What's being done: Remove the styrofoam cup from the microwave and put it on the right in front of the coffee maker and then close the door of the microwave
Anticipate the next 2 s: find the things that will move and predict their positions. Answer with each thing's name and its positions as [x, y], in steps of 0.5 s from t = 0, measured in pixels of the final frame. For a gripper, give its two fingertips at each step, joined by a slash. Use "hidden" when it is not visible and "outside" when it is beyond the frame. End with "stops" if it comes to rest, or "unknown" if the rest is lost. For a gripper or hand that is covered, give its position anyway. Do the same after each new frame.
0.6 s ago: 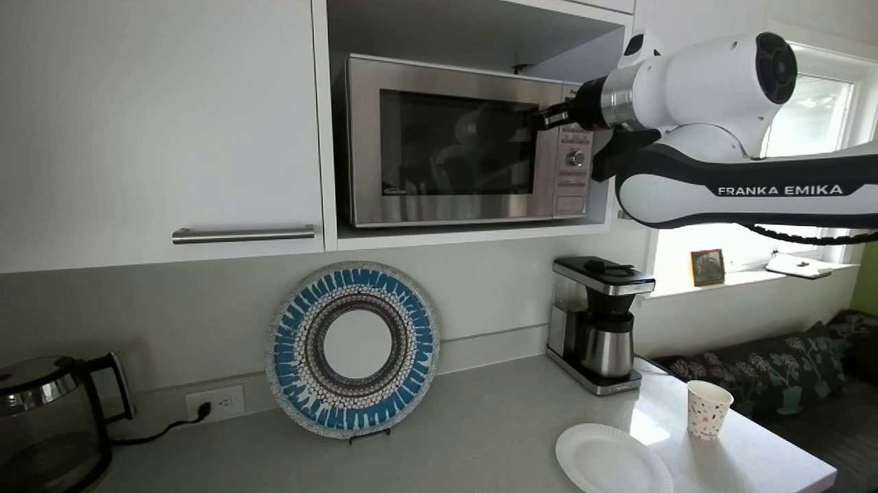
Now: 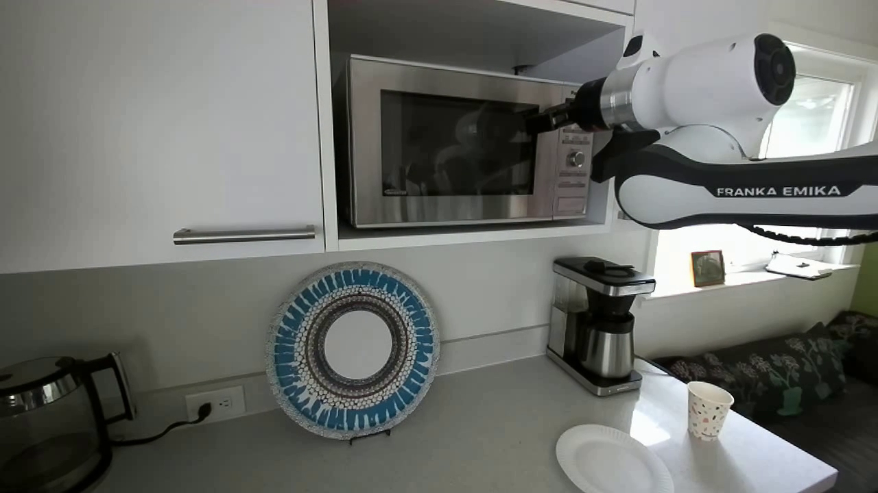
gripper: [555, 112]/[520, 127] [547, 121]/[512, 134] [539, 130]/[505, 143] [573, 157]/[542, 169] [660, 153]/[631, 170]

